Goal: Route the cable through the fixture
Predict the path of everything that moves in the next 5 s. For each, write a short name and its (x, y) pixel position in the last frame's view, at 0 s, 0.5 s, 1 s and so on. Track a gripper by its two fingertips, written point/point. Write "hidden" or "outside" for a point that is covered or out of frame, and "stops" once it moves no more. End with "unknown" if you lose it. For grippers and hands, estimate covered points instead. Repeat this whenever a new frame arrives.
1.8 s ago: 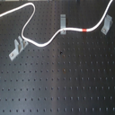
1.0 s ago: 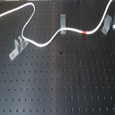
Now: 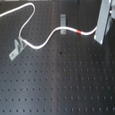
white cable with red and blue marks: (55, 30) (55, 30) (54, 30) (54, 30) (54, 30) (54, 29) (54, 28) (55, 27) (56, 26) (56, 27) (55, 30)
robot gripper: outside outside (111, 21)/(113, 20) (111, 20)/(113, 19) (110, 19)/(112, 18) (107, 17)/(108, 16) (103, 17)/(105, 16) (100, 17)/(102, 16) (97, 18)/(99, 17) (97, 9)/(99, 7) outside

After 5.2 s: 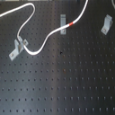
white cable with red and blue marks: (54, 31) (55, 33) (55, 32) (57, 32) (58, 32) (59, 32) (59, 32) stops
robot gripper: outside outside outside outside outside outside outside (110, 4)/(112, 3) (107, 9)/(109, 8) (100, 10)/(103, 9) (98, 10)/(100, 9)

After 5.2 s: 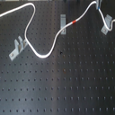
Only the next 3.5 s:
robot gripper: (97, 10)/(100, 8) (103, 4)/(105, 2) (108, 1)/(111, 1) (108, 1)/(111, 1) outside outside outside outside

